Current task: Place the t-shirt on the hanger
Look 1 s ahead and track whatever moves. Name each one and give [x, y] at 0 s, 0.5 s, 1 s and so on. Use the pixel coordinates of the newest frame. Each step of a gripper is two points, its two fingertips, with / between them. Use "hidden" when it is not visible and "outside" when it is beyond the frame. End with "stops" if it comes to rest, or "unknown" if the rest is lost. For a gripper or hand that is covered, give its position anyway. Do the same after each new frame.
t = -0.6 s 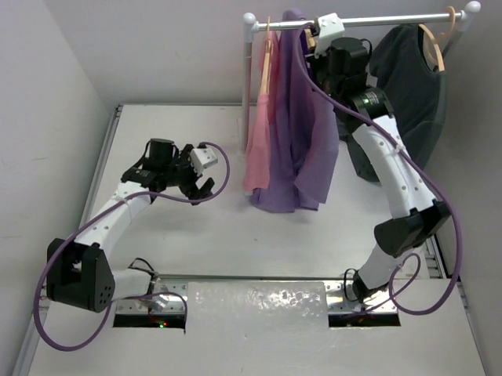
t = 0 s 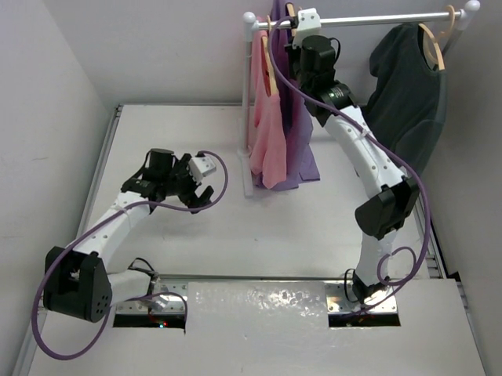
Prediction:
wooden hanger of purple t-shirt: [295, 39] [298, 54] [299, 56]
robot's left gripper: [198, 180]/[212, 202] [197, 179]/[211, 202] [177, 189]/[199, 206]
robot's right gripper: [297, 55]/[300, 54] [293, 88]/[327, 78] [333, 211]/[364, 213]

